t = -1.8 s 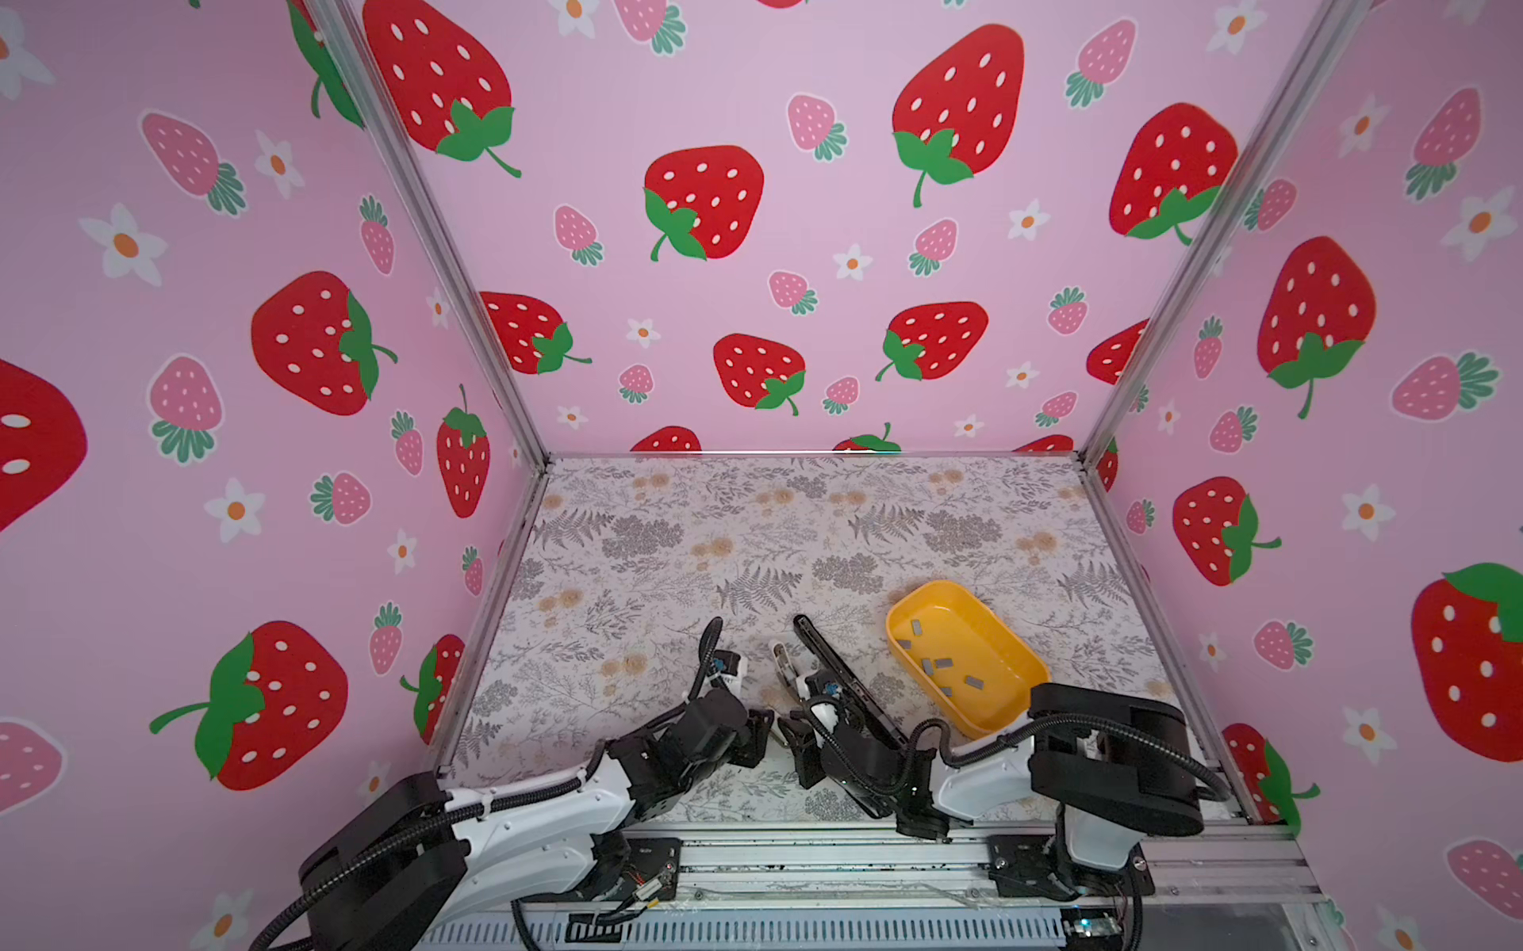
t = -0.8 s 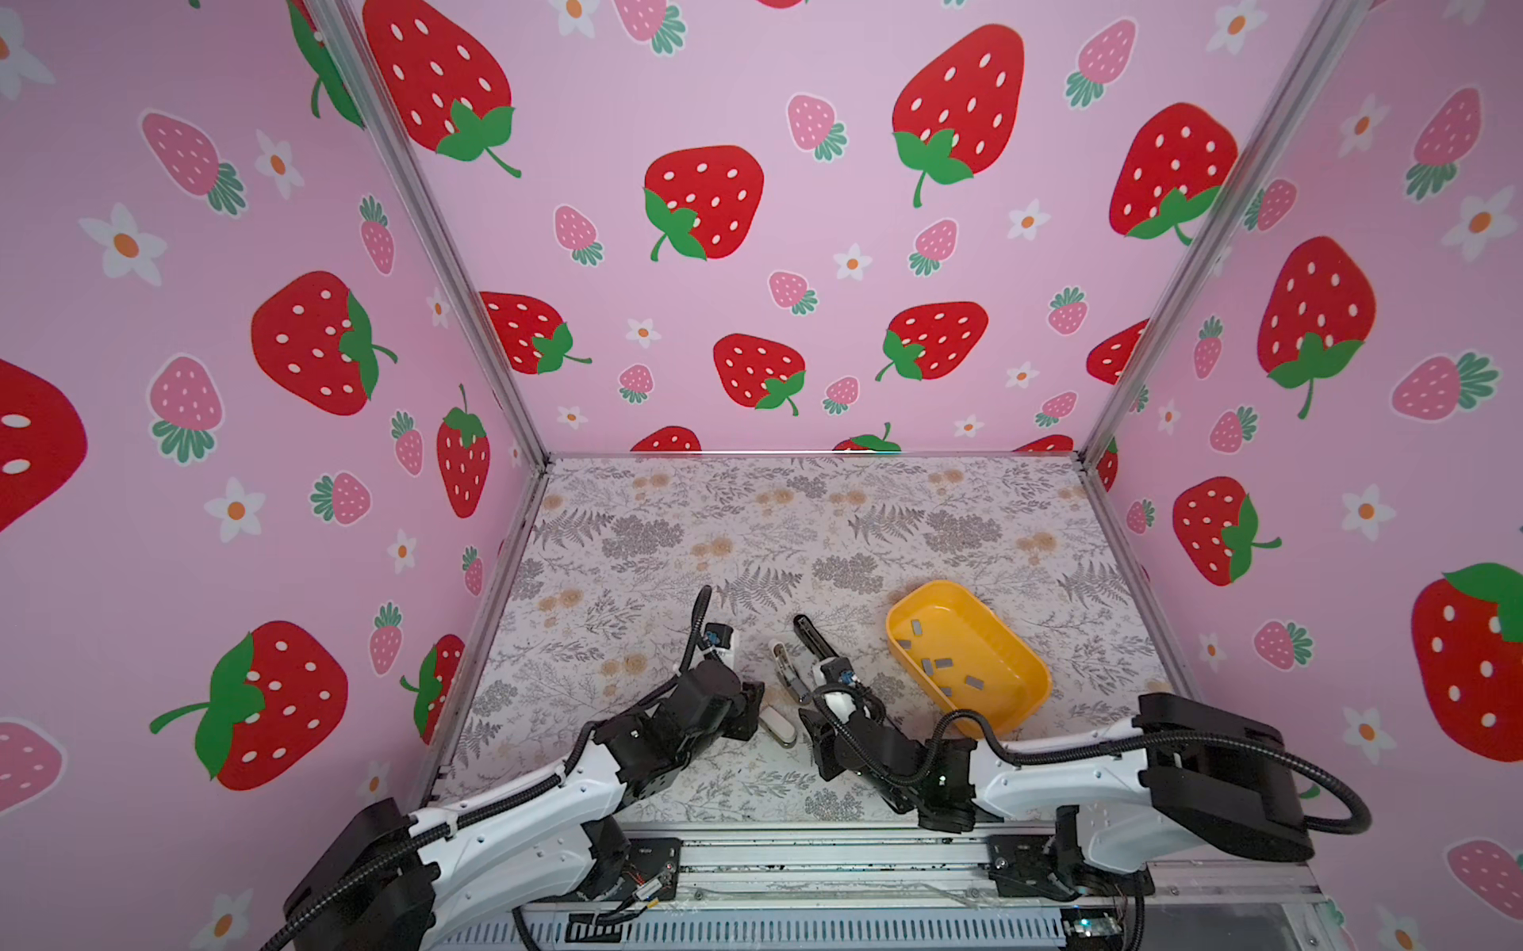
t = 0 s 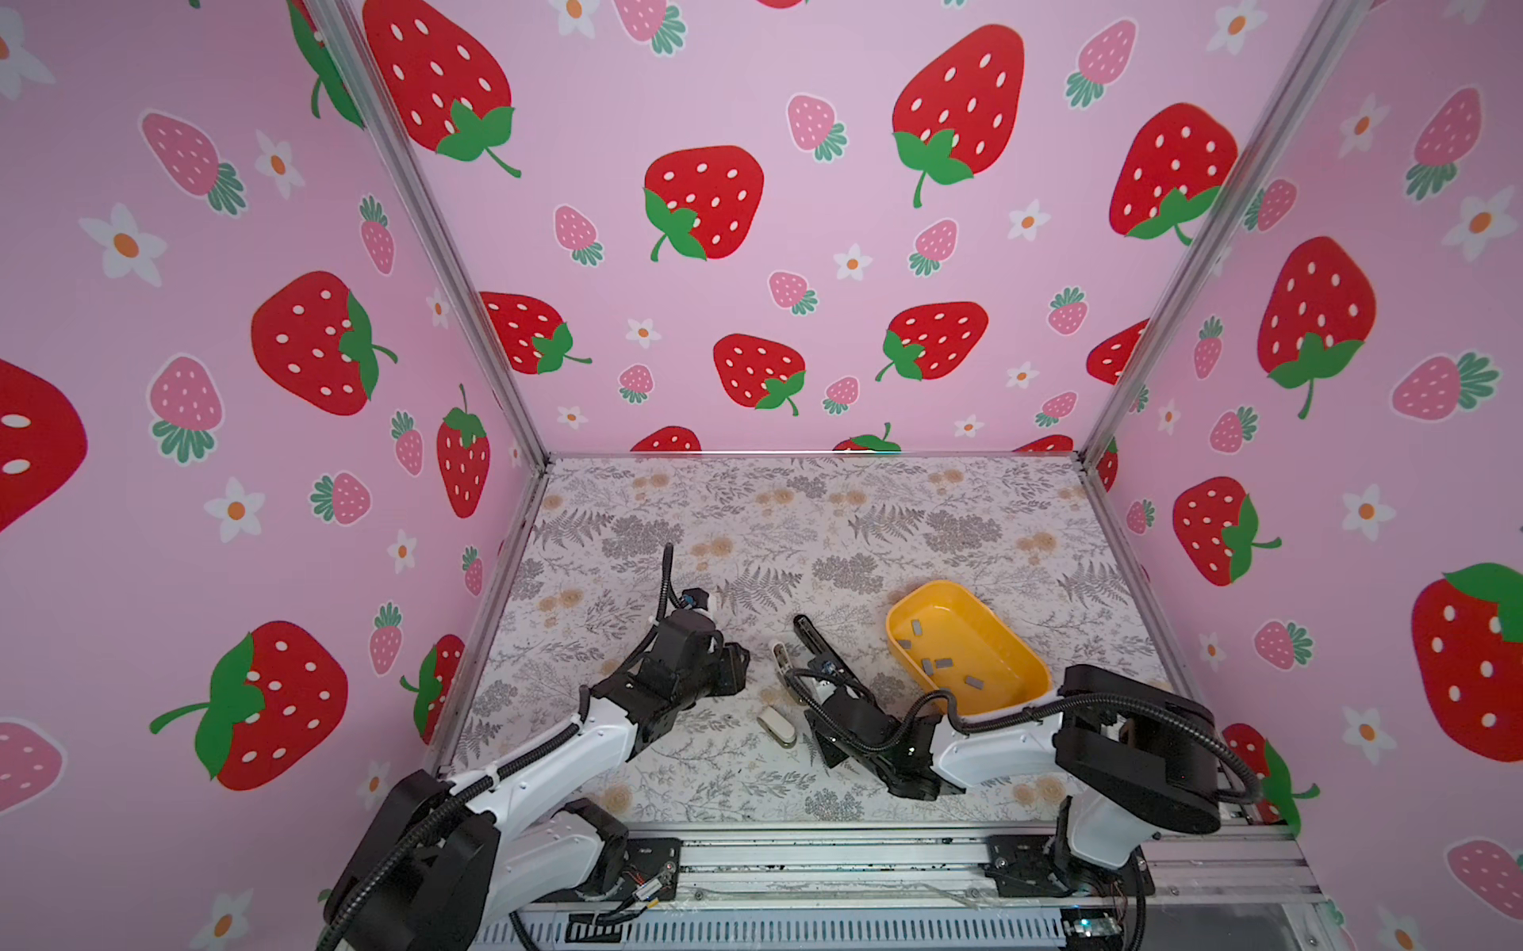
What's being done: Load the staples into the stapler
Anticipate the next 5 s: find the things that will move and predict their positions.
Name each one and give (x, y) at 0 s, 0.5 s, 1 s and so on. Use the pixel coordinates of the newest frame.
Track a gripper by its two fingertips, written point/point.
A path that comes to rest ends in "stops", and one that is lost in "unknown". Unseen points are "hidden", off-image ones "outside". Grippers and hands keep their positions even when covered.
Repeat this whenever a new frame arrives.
robot's left gripper: (723, 649)/(750, 647) (729, 646)/(755, 643) (740, 635)/(766, 634) (759, 640)/(784, 643) (760, 654)/(786, 659) (763, 655)/(789, 662) (768, 656)/(794, 665) stops
robot's right gripper: (807, 713)/(829, 700) (793, 703)/(816, 688) (790, 702)/(806, 690) (787, 702)/(802, 691) (790, 707)/(810, 692) (795, 687)/(815, 673) (800, 690)/(813, 681) (800, 675)/(814, 666) (803, 682)/(813, 676) stops

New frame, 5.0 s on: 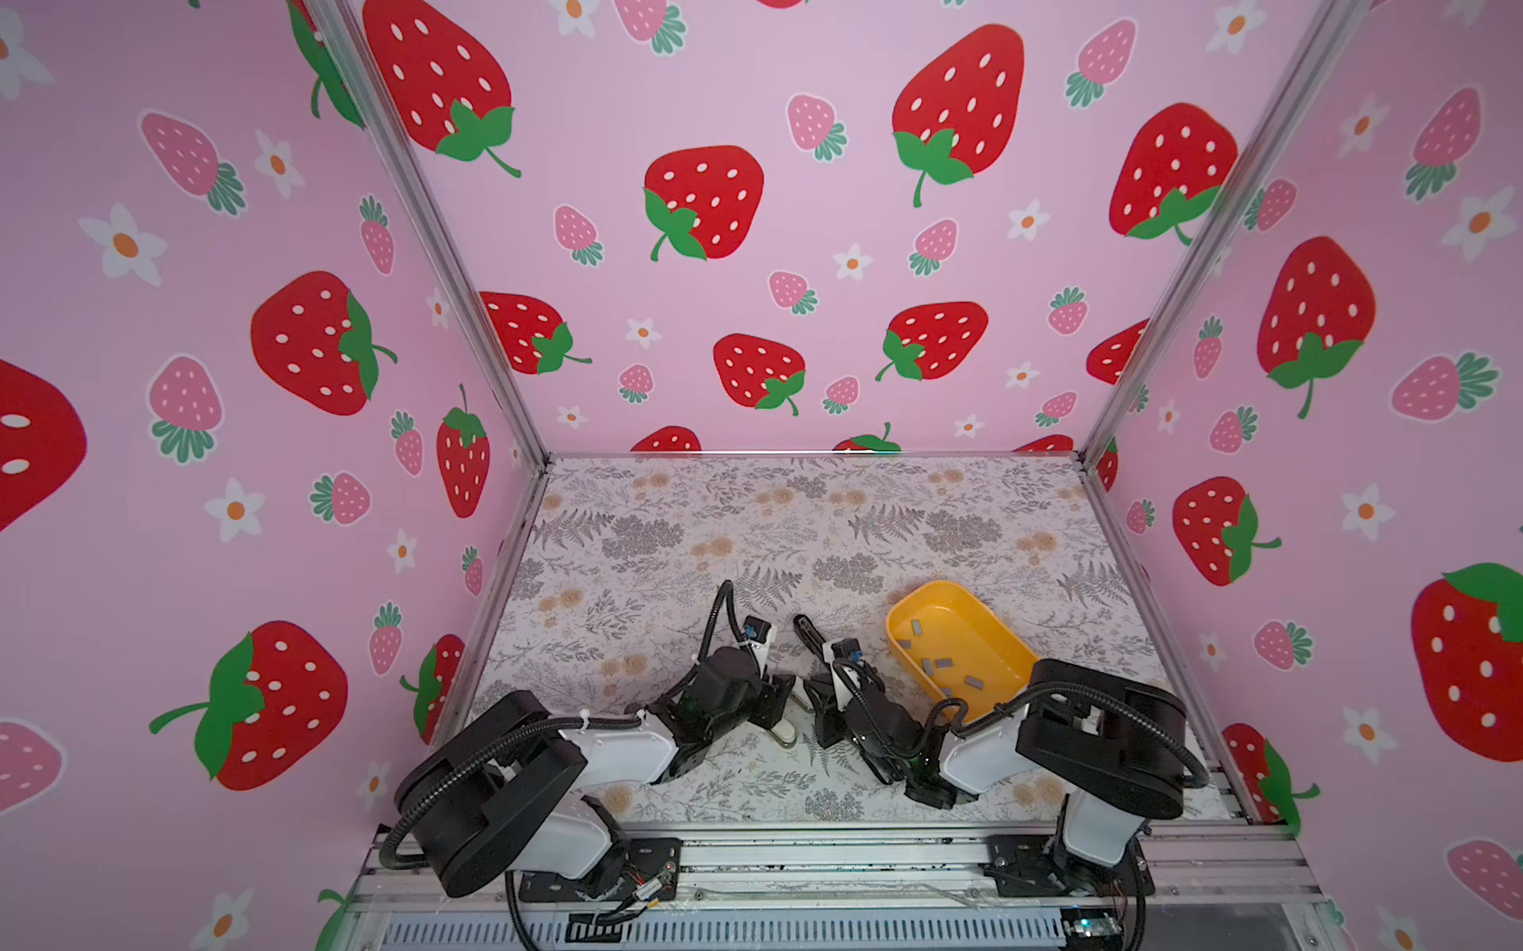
robot's left gripper: (772, 661)/(797, 672) (756, 646)/(786, 657) (731, 603)/(785, 604) (743, 622)/(791, 621) (761, 632)/(803, 628) (784, 634)/(822, 626) (797, 634)/(832, 619) (817, 619)/(842, 605) (831, 586)/(850, 582) (849, 584)/(865, 588) (865, 611)/(882, 624)
robot's right gripper: (806, 689)/(811, 686) (801, 674)/(817, 666) (866, 710)/(894, 693) (887, 740)/(915, 726) (898, 737)/(911, 732) (892, 733)/(900, 730) stops

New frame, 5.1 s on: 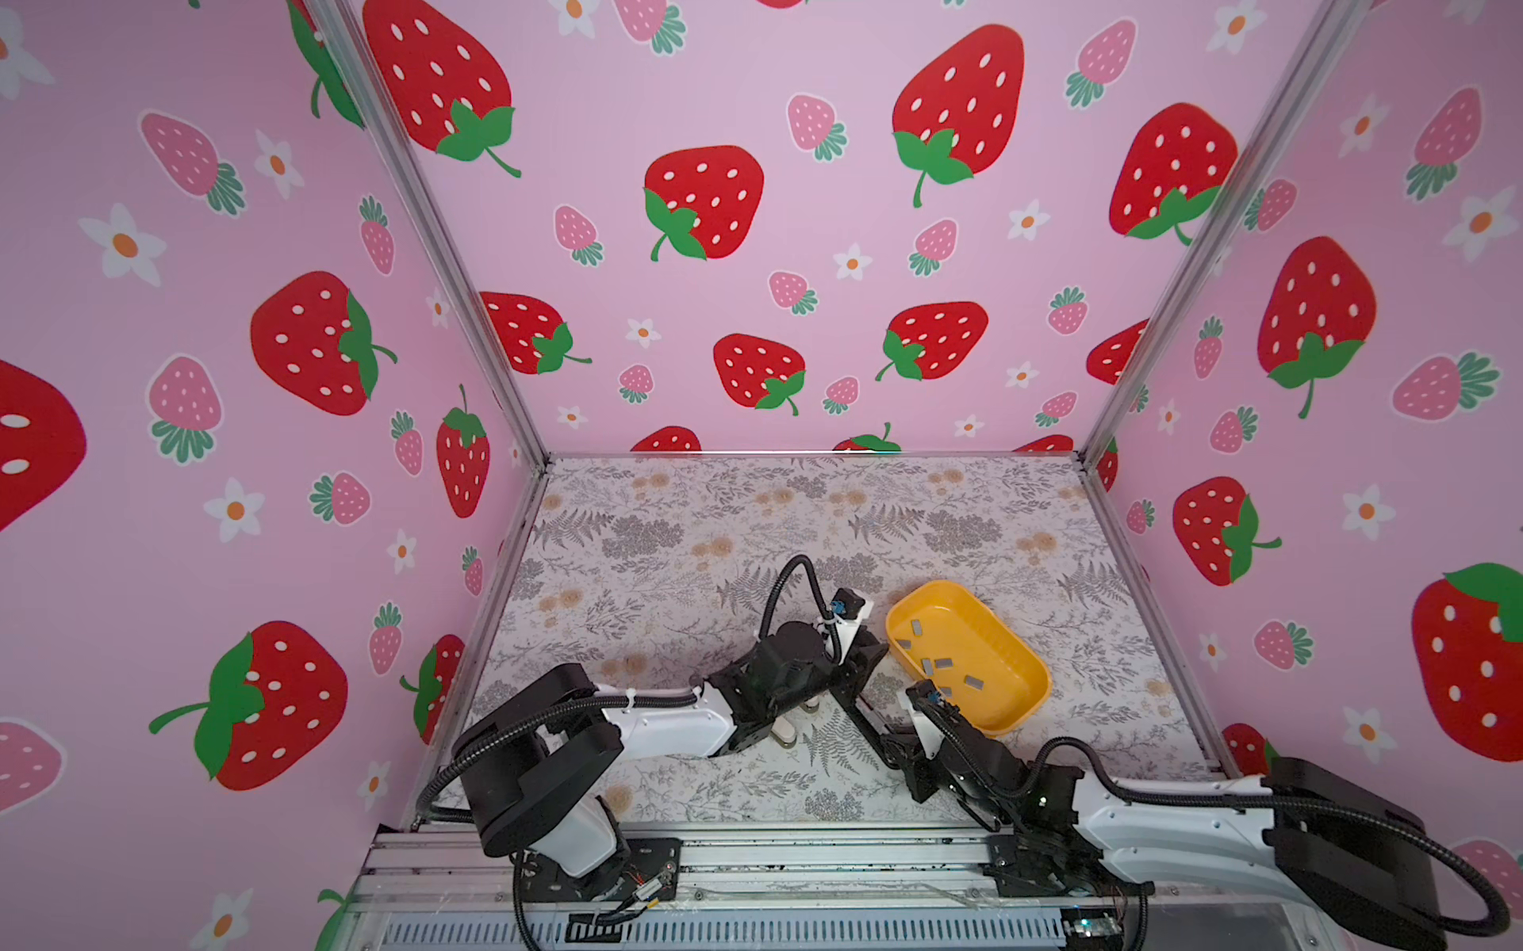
robot's left gripper: (868, 622)/(887, 639) (872, 648)/(901, 686) (864, 666)/(893, 710) (855, 664)/(885, 709) (844, 648)/(879, 691) (840, 639)/(869, 666) (847, 650)/(873, 676) (859, 664)/(883, 691) stops

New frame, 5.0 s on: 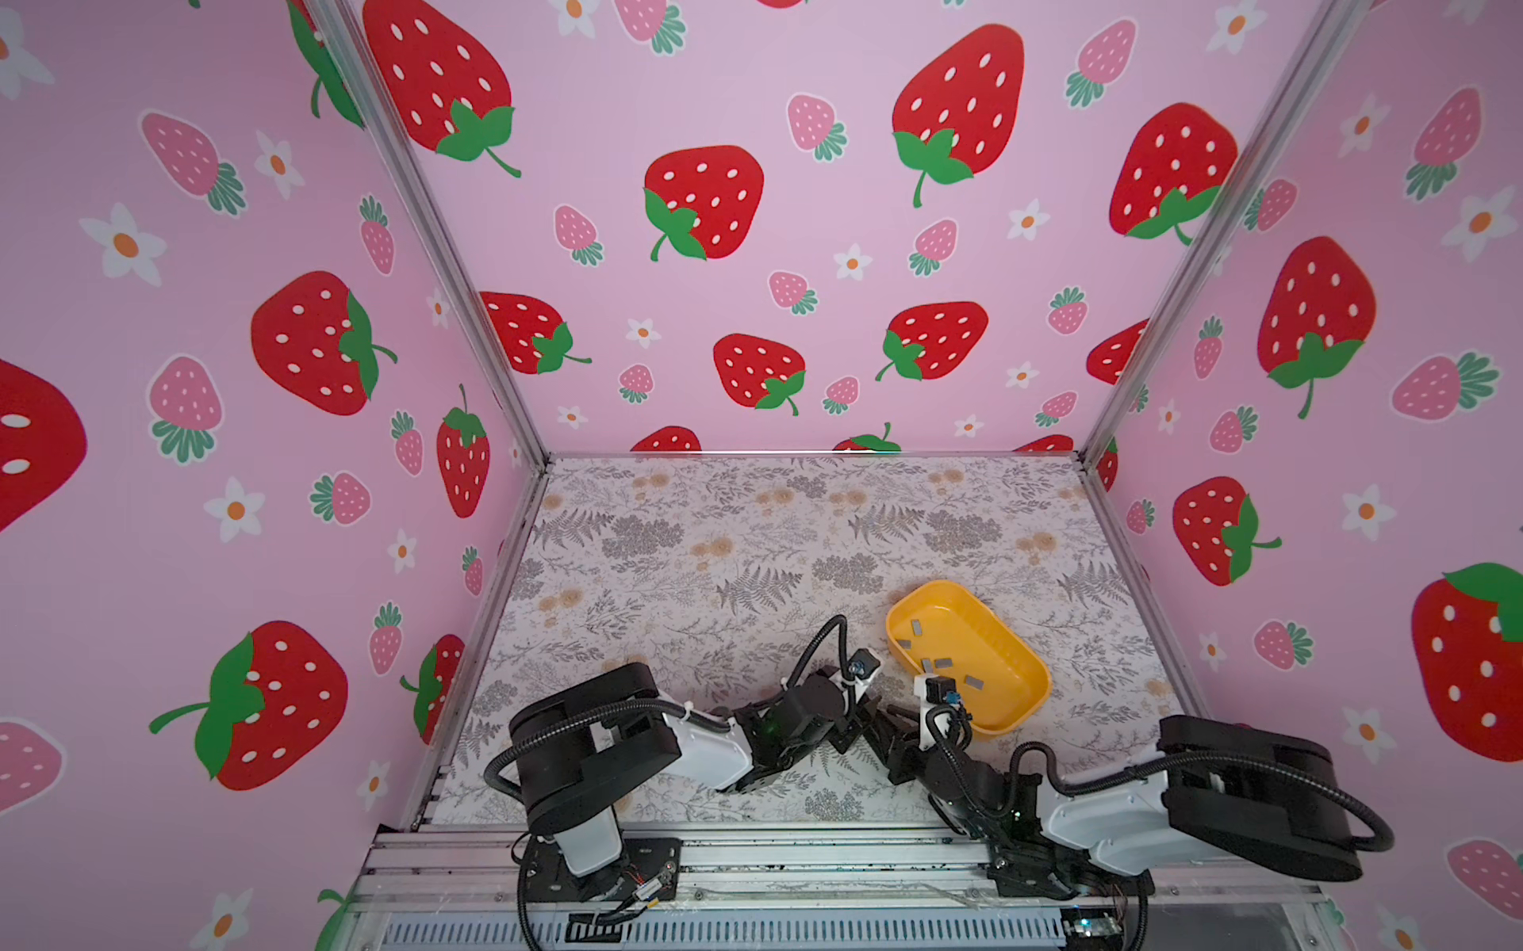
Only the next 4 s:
robot's left gripper: (860, 666)/(884, 691) (858, 662)/(883, 687) (860, 666)/(883, 691) (859, 665)/(883, 689) (852, 657)/(878, 682) (755, 542)/(815, 560) (597, 603)/(657, 594) (587, 591)/(643, 583) (594, 587)/(650, 579)
robot's right gripper: (875, 718)/(889, 715) (874, 716)/(890, 712) (875, 722)/(890, 717) (873, 721)/(888, 717) (866, 718)/(885, 714) (875, 634)/(924, 628) (1036, 548)/(1099, 571) (1027, 578)/(1087, 593) (1016, 580)/(1077, 589)

